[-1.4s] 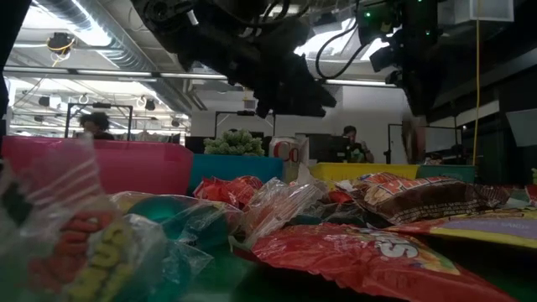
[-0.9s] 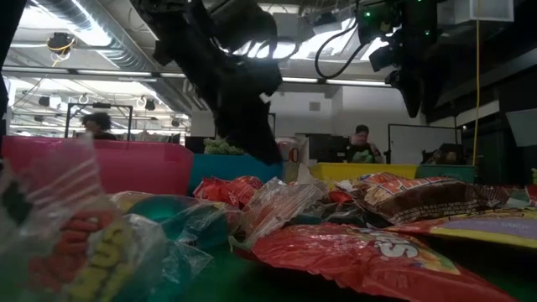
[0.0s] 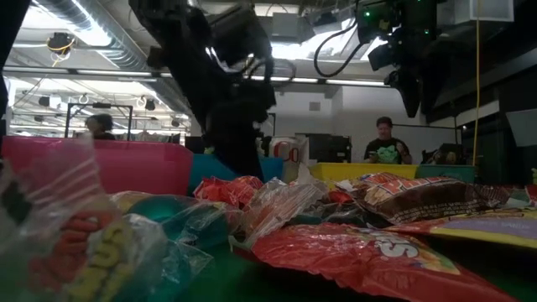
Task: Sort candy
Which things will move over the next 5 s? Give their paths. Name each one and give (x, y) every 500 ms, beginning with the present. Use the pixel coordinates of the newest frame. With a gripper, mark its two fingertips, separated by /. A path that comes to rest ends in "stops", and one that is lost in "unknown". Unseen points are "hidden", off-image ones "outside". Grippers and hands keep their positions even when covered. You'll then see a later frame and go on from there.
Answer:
small yellow candy in clear wrapper: hidden hidden hidden (271, 131) (248, 122) hidden hidden hidden hidden hidden hidden
robot's left gripper: (255, 182)/(261, 184) (253, 208)/(258, 211) (254, 197)/(255, 198) (266, 118)/(266, 118) (231, 127)/(231, 126) (228, 127)/(233, 126) (229, 127)/(234, 126) (231, 124)/(236, 123) (232, 123)/(236, 122) (232, 123)/(237, 122) (235, 121)/(240, 119)
robot's right gripper: (423, 109)/(410, 114) (419, 110)/(406, 114) (419, 110)/(406, 114) (418, 110)/(406, 114) (419, 98)/(409, 109) (400, 76)/(384, 92) (389, 72)/(375, 87) (402, 143)/(391, 148) (408, 181)/(396, 181) (405, 197)/(395, 194) (398, 208)/(393, 206)

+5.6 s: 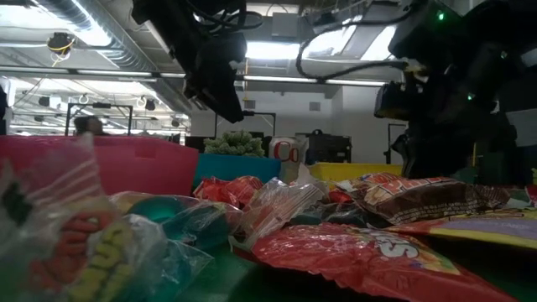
red KitKat bar: hidden (341, 152) (308, 107) (293, 84) (278, 61) (273, 58) (271, 60) (260, 64) (204, 86) (149, 108) (116, 122)
robot's left gripper: (236, 120)/(241, 118) (259, 99)/(260, 96) (281, 65)/(280, 60) (283, 62)/(281, 55) (284, 60)/(278, 61) (283, 62)/(279, 64) (282, 62)/(280, 63) (282, 62)/(280, 63) (229, 101)/(228, 101) (140, 132)/(139, 133) (123, 125)/(123, 127)
robot's right gripper: (394, 199)/(394, 199) (370, 153)/(369, 153) (334, 111)/(334, 111) (306, 71)/(306, 71) (297, 57)/(297, 57) (297, 57)/(297, 57) (297, 57)/(297, 57) (298, 56)/(297, 58) (323, 66)/(318, 70) (339, 84)/(331, 86) (344, 89)/(336, 91)

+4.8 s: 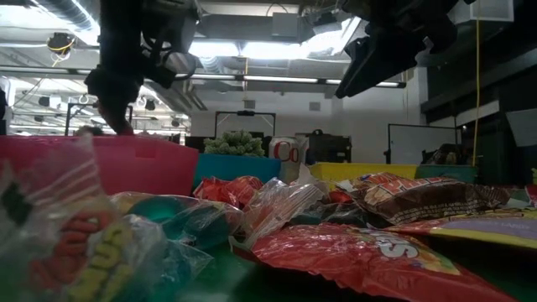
small red candy packet: (533, 194) (533, 194) (533, 194) (533, 194) (533, 194) (533, 194) (533, 194) (533, 194) (532, 193) (530, 185) (516, 149)
robot's left gripper: (119, 126)/(118, 129) (123, 123)/(123, 129) (134, 105)/(139, 109) (192, 76)/(200, 73) (221, 83)/(222, 75) (225, 76)/(225, 63) stops
robot's right gripper: (344, 89)/(336, 91) (345, 91)/(337, 92) (363, 105)/(353, 105) (428, 119)/(406, 124) (438, 120)/(414, 126) (501, 114)/(469, 128) outside outside/(523, 168) outside/(529, 199) outside outside

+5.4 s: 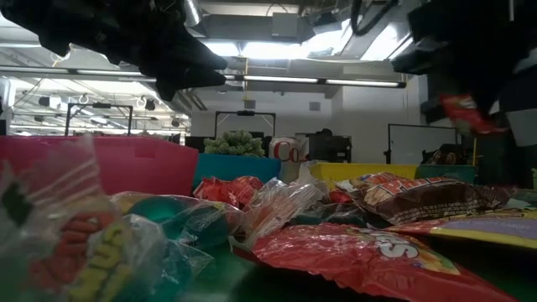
small red candy packet: (471, 115) (420, 117) (369, 120) (366, 119) (363, 122) (361, 137) hidden hidden hidden hidden hidden
robot's right gripper: (475, 120)/(473, 120) (426, 118)/(426, 119) (371, 120)/(371, 120) (351, 111)/(351, 111) (368, 126)/(368, 126) (363, 138)/(361, 139) (366, 118)/(359, 123) (377, 89)/(365, 101) (405, 146)/(390, 148) (411, 190)/(396, 186) (398, 189)/(385, 186)

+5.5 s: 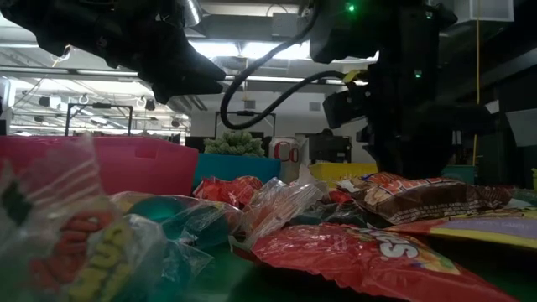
blue Hershey's mini bar: hidden hidden (383, 171) (362, 143) (334, 137) (333, 140) hidden hidden hidden hidden hidden
robot's left gripper: (222, 87)/(224, 77) (222, 87)/(224, 77) (222, 88)/(224, 77) (222, 87)/(224, 77) (222, 87)/(224, 76) (224, 35)/(216, 19) (172, 15)/outside (82, 124)/(34, 108) (105, 198)/(76, 204) (88, 209)/(56, 218) (73, 219)/(44, 225)
robot's right gripper: (399, 213)/(385, 205) (404, 209)/(398, 206) (410, 189)/(404, 187) (379, 134)/(376, 135) (344, 135)/(343, 133) stops

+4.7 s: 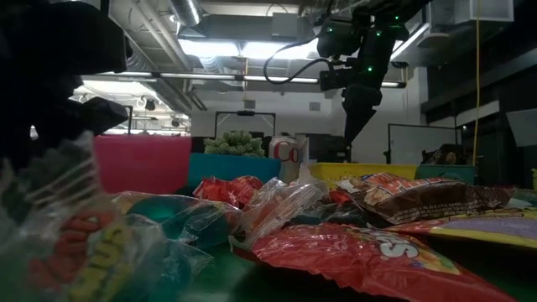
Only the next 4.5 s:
yellow candy packet: hidden hidden hidden (166, 82) (226, 88) (232, 114) (239, 139) (243, 154) stops
robot's left gripper: (77, 215)/(38, 224) (66, 221)/(52, 224) (64, 202)/(64, 202) (155, 71)/(155, 71) (225, 83)/(225, 83) (230, 103)/(230, 103) stops
robot's right gripper: (344, 138)/(344, 137) (344, 138)/(344, 137) (344, 139)/(345, 137) (352, 126)/(351, 126) (364, 92)/(351, 98) (398, 94)/(380, 103) (396, 129)/(384, 135) (392, 164)/(389, 165) (447, 150)/(433, 151) (386, 149)/(387, 154)

